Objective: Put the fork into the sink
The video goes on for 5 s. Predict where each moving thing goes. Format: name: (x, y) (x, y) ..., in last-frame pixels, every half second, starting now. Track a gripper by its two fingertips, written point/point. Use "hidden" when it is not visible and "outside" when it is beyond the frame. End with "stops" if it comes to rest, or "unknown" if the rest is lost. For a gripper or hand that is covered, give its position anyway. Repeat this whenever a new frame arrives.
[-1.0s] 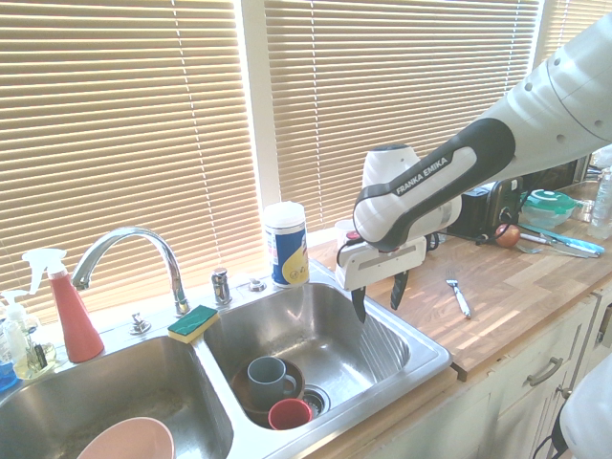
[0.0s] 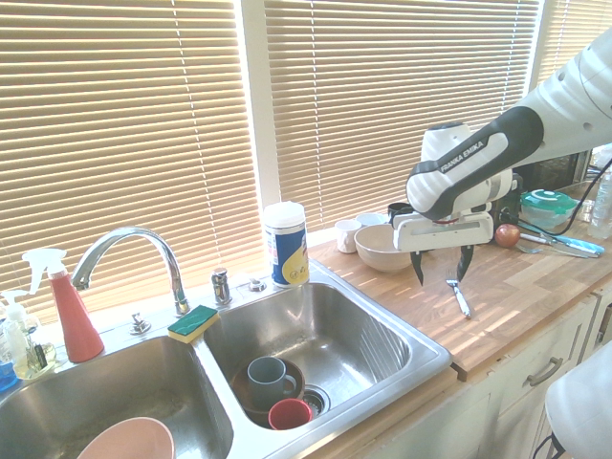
silver fork: (459, 297) (459, 297) (459, 297) (459, 297) (459, 297) (459, 296) (446, 235) (338, 275) (331, 314) (331, 353) (331, 386)
robot gripper: (422, 285)/(459, 281) (434, 296)/(471, 294) (446, 308)/(483, 307) (448, 311)/(478, 311) (458, 311)/(471, 311) (461, 309)/(469, 309) (448, 247)/(456, 248) (336, 290)/(345, 286) (331, 331)/(339, 326) (333, 371)/(342, 367) (335, 406)/(343, 402)

